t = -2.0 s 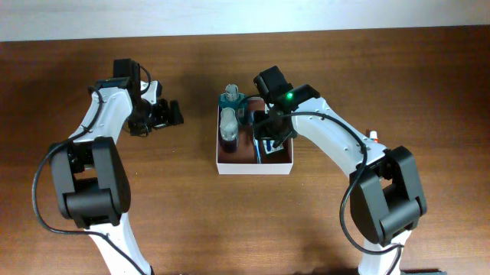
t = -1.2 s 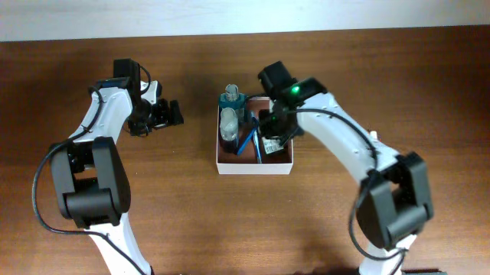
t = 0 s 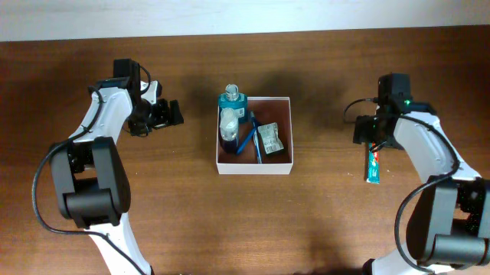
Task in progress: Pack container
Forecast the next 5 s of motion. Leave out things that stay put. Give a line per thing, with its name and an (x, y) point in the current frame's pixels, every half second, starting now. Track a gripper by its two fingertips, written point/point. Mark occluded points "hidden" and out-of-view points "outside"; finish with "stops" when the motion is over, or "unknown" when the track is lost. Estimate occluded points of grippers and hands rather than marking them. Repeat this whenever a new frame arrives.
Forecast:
teal and red toothpaste tube: (373, 157) (373, 157) (373, 157) (369, 154) (365, 151) (352, 141) (306, 127) (278, 121) (275, 127) (274, 133) (273, 136)
robot's right gripper: (360, 137)/(391, 141) (364, 141)/(381, 141) (363, 148)/(377, 147) (367, 150)/(373, 149) (368, 151)/(369, 151) (353, 128)/(353, 128) (296, 101)/(296, 101) (272, 108)/(272, 108) (272, 117)/(272, 117) (271, 124)/(271, 124) (270, 128)/(272, 127)

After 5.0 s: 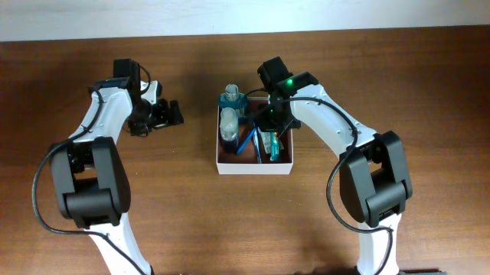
robot's right gripper: (270, 128)/(272, 127) (264, 121)/(278, 121) (291, 92)/(318, 90) (378, 150)/(416, 144) (436, 251)/outside (430, 259)/(485, 248) (422, 250)/(476, 242) (398, 228)/(446, 221) (366, 178)/(409, 171) (346, 162)/(384, 152) (346, 159)/(384, 156)

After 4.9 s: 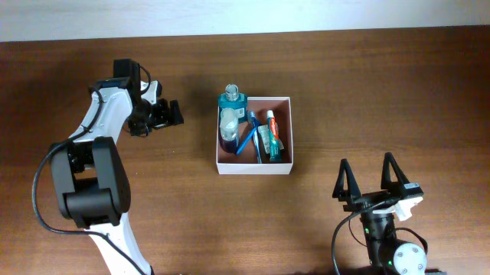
robot's left gripper: (153, 130)/(183, 122) (153, 130)/(183, 122) (153, 130)/(183, 122) (153, 130)/(183, 122) (156, 128)/(186, 121) (176, 83)/(221, 95) (79, 171)/(142, 180) (108, 166)/(157, 165) (128, 160)/(172, 161) (128, 169)/(170, 169) (132, 173)/(174, 177)
robot's right gripper: (345, 159)/(383, 155) (341, 164)/(380, 162) (337, 169)/(377, 164) stops

